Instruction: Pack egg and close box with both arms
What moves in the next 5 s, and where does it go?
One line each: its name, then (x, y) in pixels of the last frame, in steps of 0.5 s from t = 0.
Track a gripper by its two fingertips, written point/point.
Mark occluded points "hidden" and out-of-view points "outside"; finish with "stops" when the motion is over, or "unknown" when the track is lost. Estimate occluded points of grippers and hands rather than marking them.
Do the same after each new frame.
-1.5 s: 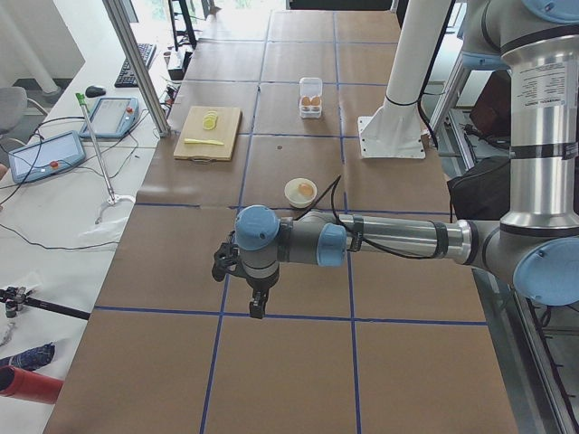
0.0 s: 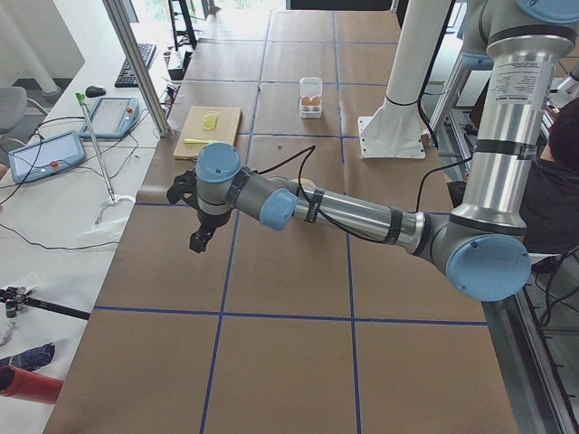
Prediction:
robot's left gripper: (204, 243)/(223, 218) (235, 201)/(245, 178) (268, 193)/(274, 173) (294, 193)/(295, 174) (301, 194)/(302, 178) (303, 197)/(304, 182) (303, 198)/(304, 183) (303, 200)/(304, 185) stops

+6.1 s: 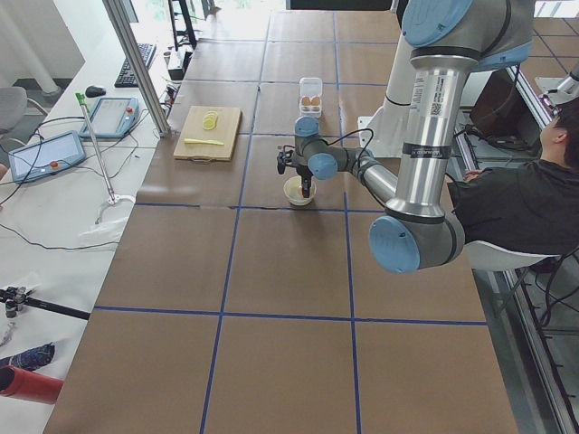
brown egg: (304, 190) (297, 172) (282, 129) hidden hidden hidden hidden hidden hidden hidden (306, 107)
robot's left gripper: (305, 194)/(306, 185) (301, 180)/(301, 170) (283, 139)/(286, 129) (291, 113)/(296, 104) (301, 104)/(306, 95) (302, 103)/(307, 94) (304, 106)/(310, 97) (304, 108)/(312, 96) (298, 106)/(307, 89) (285, 108)/(295, 91) (265, 113)/(274, 96)
robot's right gripper: (281, 1)/outside (281, 1)/outside (281, 1)/outside (281, 1)/outside (281, 1)/outside (281, 1)/outside (281, 1)/outside (281, 1)/outside (280, 1)/outside (278, 6)/outside (280, 25)/(280, 19)

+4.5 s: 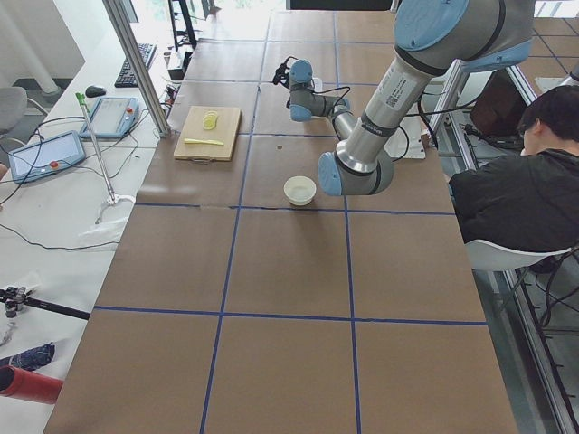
robot's left gripper: (286, 108)/(295, 90) (266, 113)/(275, 95) (234, 123)/(246, 107) (215, 134)/(231, 119) (210, 139)/(228, 126) (207, 152)/(227, 138) (209, 179)/(227, 164) (193, 223)/(214, 205) (194, 274)/(218, 252) (211, 312)/(235, 286) (218, 326)/(240, 297)
robot's right gripper: (278, 5)/outside (280, 23)/(280, 17) (287, 51)/(287, 47) (302, 65)/(302, 65) (313, 81)/(313, 81) (316, 98)/(316, 98) (312, 101)/(312, 100) (285, 80)/(285, 74) (271, 44)/(268, 36) (277, 14)/(272, 6) (281, 10)/(277, 3)

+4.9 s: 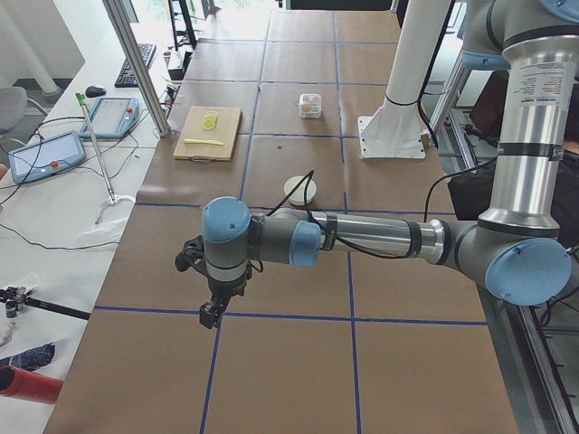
robot's left gripper: (215, 322)/(238, 294) (229, 334)/(248, 303) (248, 332)/(257, 299) (252, 321)/(260, 289) (254, 321)/(262, 289) (255, 321)/(263, 290) (255, 322)/(263, 290) (255, 321)/(263, 289) (255, 322)/(263, 290) (255, 322)/(263, 290) (251, 318)/(260, 287)

